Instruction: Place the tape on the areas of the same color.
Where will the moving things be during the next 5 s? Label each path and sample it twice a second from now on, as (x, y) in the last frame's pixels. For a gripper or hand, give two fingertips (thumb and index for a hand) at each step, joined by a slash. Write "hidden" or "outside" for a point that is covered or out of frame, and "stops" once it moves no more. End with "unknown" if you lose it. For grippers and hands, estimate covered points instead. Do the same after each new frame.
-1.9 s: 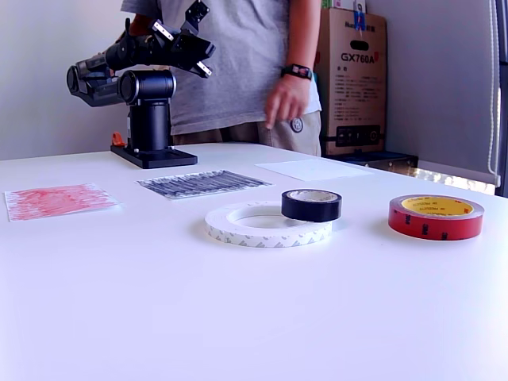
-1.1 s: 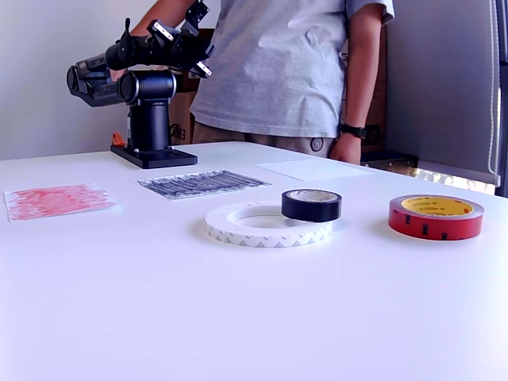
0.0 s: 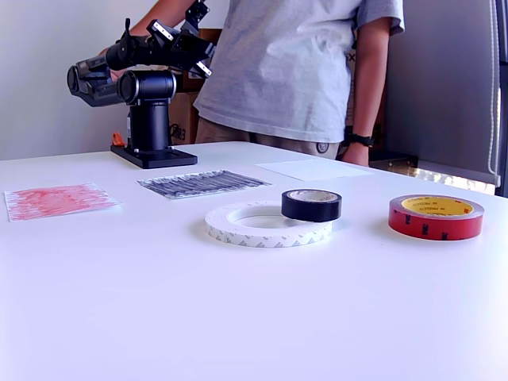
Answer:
black robot gripper: (210, 48)/(212, 51) (210, 47)/(213, 50) (211, 33)/(214, 36) outside outside outside (310, 58)/(318, 56) (287, 102)/(295, 100) (276, 140)/(301, 137) (267, 177)/(304, 174) (272, 206)/(308, 202)
human hand on the left: (114, 79)/(98, 73) (176, 88)/(164, 94) (186, 136)/(176, 142) (188, 140)/(178, 147) (190, 144)/(180, 152) (193, 148)/(182, 156) (208, 141)/(204, 145) (272, 145)/(220, 142) (270, 145)/(219, 142) stops
human hand on the right: (341, 168)/(348, 182) (346, 164)/(352, 178) (348, 163)/(356, 177) (347, 156)/(353, 169) (345, 149)/(351, 162) (344, 142)/(348, 154) (401, 167)/(413, 177) (468, 187)/(479, 193) (468, 187)/(481, 193) stops

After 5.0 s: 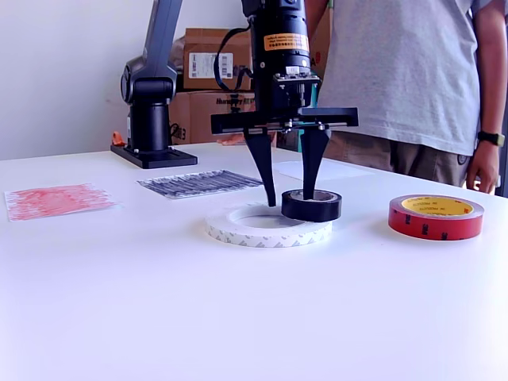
black tape roll: (311, 206) (311, 206) (314, 195) (279, 163) (235, 126) (198, 110) (194, 157) (192, 164) (191, 170) (191, 176) (185, 168)
black robot gripper: (272, 206)/(308, 202) (271, 204)/(302, 202) (279, 202)/(298, 200) (250, 170)/(263, 168) (211, 131)/(222, 129) (179, 113)/(187, 112) (177, 165)/(186, 163) (174, 172)/(183, 170) (177, 150)/(195, 150) (180, 128)/(206, 131) (209, 33)/(241, 37)
human hand on the left: (268, 144)/(218, 142) (268, 144)/(218, 142) (268, 144)/(218, 142) (268, 145)/(219, 142) (268, 145)/(219, 142) (268, 145)/(219, 142) (270, 145)/(225, 143) (283, 134)/(279, 142) (259, 145)/(248, 149) (235, 157)/(217, 155) (209, 156)/(195, 159)
human hand on the right: (470, 188)/(483, 194) (472, 188)/(485, 195) (472, 188)/(486, 195) (474, 188)/(487, 195) (476, 189)/(488, 195) (478, 189)/(490, 194) (482, 190)/(493, 194) (472, 182)/(475, 190) (464, 174)/(466, 182) (456, 165)/(456, 174) (452, 159)/(451, 168)

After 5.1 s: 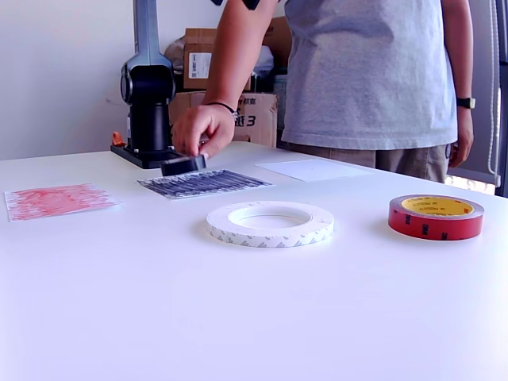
black tape roll: (183, 165) (56, 195) stops
white tape roll: (270, 224) (270, 224) (270, 224) (270, 224) (270, 224) (270, 223) (269, 220) (281, 204) (338, 135) (348, 118) (328, 143)
black robot gripper: (217, 4)/(252, 9) (271, 10)/(310, 9) (294, 140)/(333, 137) (296, 179)/(335, 175) (299, 204)/(336, 200) (297, 210)/(332, 206) (300, 214)/(328, 210) (311, 203)/(331, 199) (353, 136)/(365, 132) (352, 120)/(358, 117) (330, 144)/(334, 141)
human hand on the left: (204, 155)/(191, 159) (90, 187)/(65, 188) (296, 142)/(275, 146) (277, 151)/(221, 148) (277, 151)/(221, 148) (276, 151)/(221, 148) (273, 150)/(220, 148) (265, 148)/(220, 147) (237, 143)/(219, 143) (227, 141)/(224, 142) (242, 141)/(218, 141)
human hand on the right: (452, 158)/(451, 167) (448, 150)/(449, 158) (458, 169)/(458, 178) (471, 185)/(481, 192) (478, 185)/(489, 193) (475, 182)/(485, 191) (465, 176)/(471, 185) (450, 169)/(454, 179) (416, 158)/(420, 169) (406, 153)/(411, 166) (436, 163)/(439, 175)

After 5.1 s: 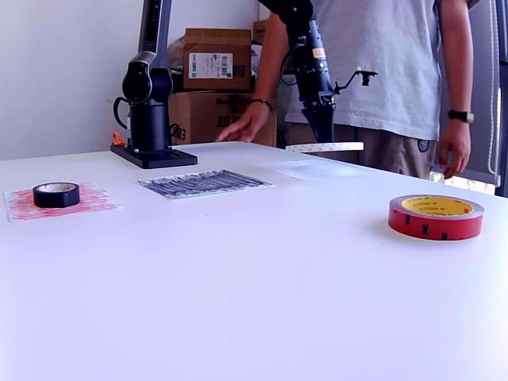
white tape roll: (325, 148) (321, 160) (317, 162) (315, 164) stops
black robot gripper: (325, 149)/(329, 146) (320, 160)/(323, 157) (316, 162)/(318, 159) (315, 161)/(317, 158) (316, 146)/(320, 142) (300, 102)/(311, 103) (255, 44)/(280, 53) (183, 43)/(215, 53) (120, 54)/(158, 61) (90, 86)/(129, 91) (57, 114)/(97, 119)
human hand on the left: (246, 141)/(217, 141) (268, 144)/(222, 141) (273, 146)/(229, 142) (275, 146)/(230, 142) (280, 147)/(230, 141) stops
human hand on the right: (443, 165)/(446, 178) (468, 178)/(471, 189) (466, 180)/(471, 190) (470, 184)/(477, 191) stops

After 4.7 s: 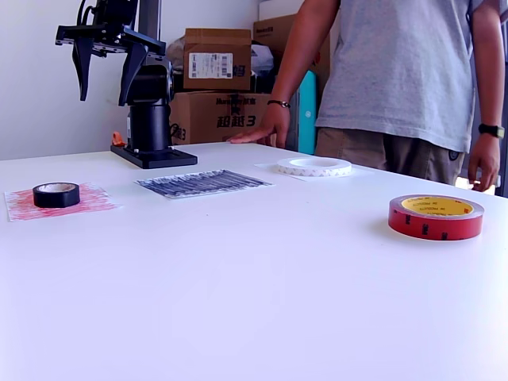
black tape roll: (56, 195) (56, 195) (56, 195) (56, 195) (56, 195) (57, 195) (57, 195) (44, 176) (124, 131) (221, 132) (231, 122)
black robot gripper: (83, 100)/(121, 106) (40, 124)/(81, 128) (49, 152)/(89, 154) (54, 175)/(92, 176) (59, 187)/(98, 186) (64, 191)/(93, 190) (68, 193)/(84, 193) (58, 175)/(72, 176) (138, 131)/(152, 131) (231, 131)/(241, 130) (239, 121)/(249, 120)
human hand on the left: (281, 148)/(228, 141) (280, 147)/(229, 141) (279, 147)/(229, 141) (280, 147)/(230, 141) (281, 147)/(231, 141) (294, 150)/(261, 147) (311, 154)/(297, 155) (300, 150)/(291, 154) (267, 147)/(256, 149) (221, 150)/(210, 153) (208, 153)/(197, 157)
human hand on the right: (471, 182)/(477, 190) (470, 182)/(475, 190) (471, 183)/(477, 190) (470, 183)/(476, 190) (471, 183)/(477, 190) (470, 182)/(476, 190) (469, 181)/(473, 190) (460, 177)/(462, 187) (419, 166)/(421, 176) (376, 155)/(379, 165) (356, 146)/(361, 158)

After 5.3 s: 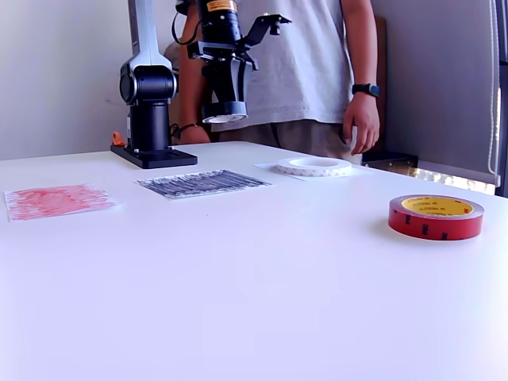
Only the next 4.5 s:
black tape roll: (225, 112) (214, 127) (214, 145) (210, 157) (205, 167) (210, 165) (206, 178) stops
black robot gripper: (232, 112)/(242, 110) (221, 127)/(230, 125) (222, 145)/(231, 143) (218, 157)/(228, 155) (214, 167)/(223, 165) (218, 165)/(228, 164) (210, 167)/(223, 165) (237, 133)/(253, 132) (265, 99)/(282, 99) (293, 64)/(312, 66)
human hand on the right: (348, 142)/(354, 154) (360, 148)/(364, 159) (360, 149)/(364, 159) (358, 149)/(363, 160) (356, 148)/(360, 160) stops

